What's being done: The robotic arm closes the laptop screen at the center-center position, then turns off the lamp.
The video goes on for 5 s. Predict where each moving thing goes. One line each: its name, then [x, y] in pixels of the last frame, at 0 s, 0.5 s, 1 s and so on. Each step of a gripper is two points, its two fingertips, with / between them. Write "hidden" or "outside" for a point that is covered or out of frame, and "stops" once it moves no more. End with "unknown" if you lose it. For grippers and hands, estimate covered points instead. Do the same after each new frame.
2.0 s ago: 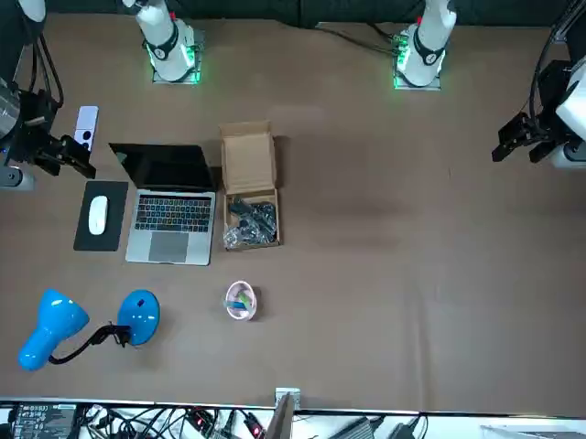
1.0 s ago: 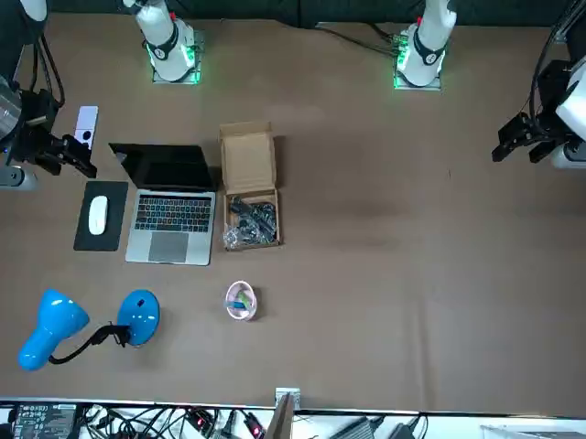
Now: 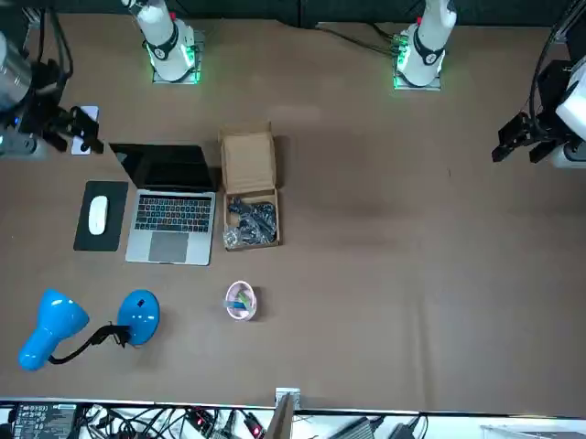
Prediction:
silver laptop: [168, 204] [168, 204] [168, 204] [168, 204] [168, 204] [168, 204] [168, 204] [168, 204] [168, 208] [168, 221] [168, 227]
left gripper: [101, 152]/[64, 150] [122, 109]/[87, 108] [134, 103]/[104, 102] [143, 104]/[120, 103] [150, 110]/[139, 110] [156, 122]/[149, 122] [161, 132]/[153, 132] [160, 140]/[153, 140] [159, 154]/[153, 154] [158, 178]/[152, 178] [158, 211]/[152, 211]

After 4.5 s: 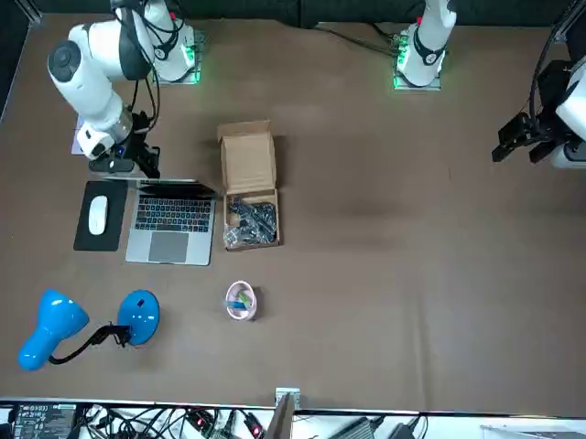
left gripper: [158, 178]/[152, 178] [158, 211]/[152, 211] [162, 232]/[157, 233] [167, 252]/[162, 253] [166, 256]/[161, 257] [160, 255]/[153, 255] [151, 245]/[145, 245] [151, 241]/[145, 242] [155, 241]/[149, 242] [158, 241]/[153, 242] [167, 253]/[162, 255]

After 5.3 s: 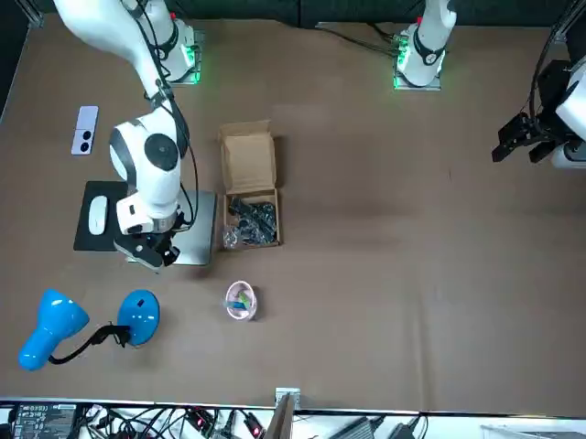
left gripper: [173, 261]/[168, 263] [172, 271]/[168, 274] [169, 281]/[164, 284] [167, 288]/[163, 291] [165, 293]/[160, 296] [164, 296]/[159, 299] stops

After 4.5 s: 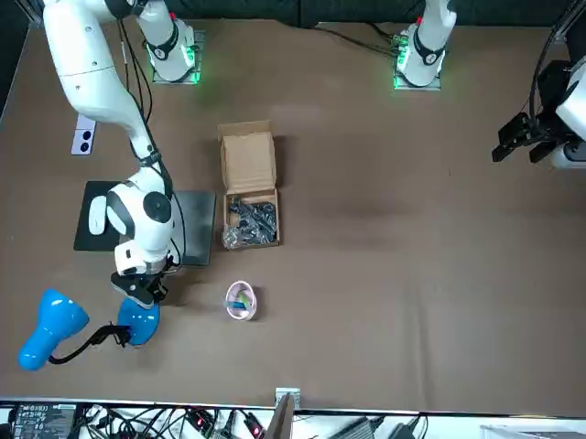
left gripper: [161, 298]/[157, 301] [161, 298]/[157, 301] [161, 299]/[156, 301] [160, 299]/[156, 302] [160, 299]/[156, 302] [159, 299]/[155, 302] [159, 300]/[155, 303] [159, 300]/[155, 303] [158, 302]/[154, 305] [156, 305]/[152, 308] [153, 308]/[148, 311]

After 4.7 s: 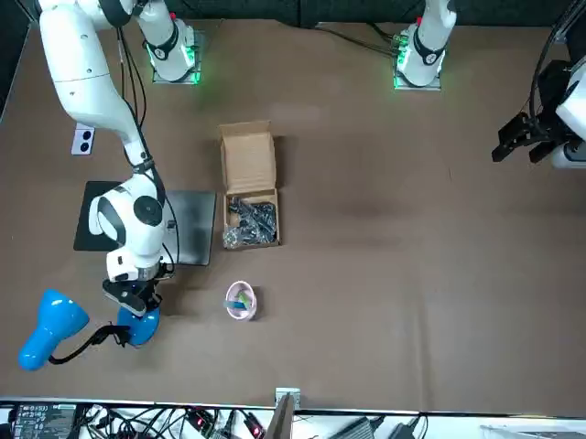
left gripper: [156, 306]/[151, 309] [152, 309]/[147, 311] [148, 311]/[143, 314] [150, 305]/[145, 307] [168, 277]/[164, 280] [176, 244]/[172, 247] [175, 205]/[170, 208] [166, 173]/[161, 177] [135, 154]/[122, 155] [99, 144]/[64, 139] [75, 157]/[38, 153]

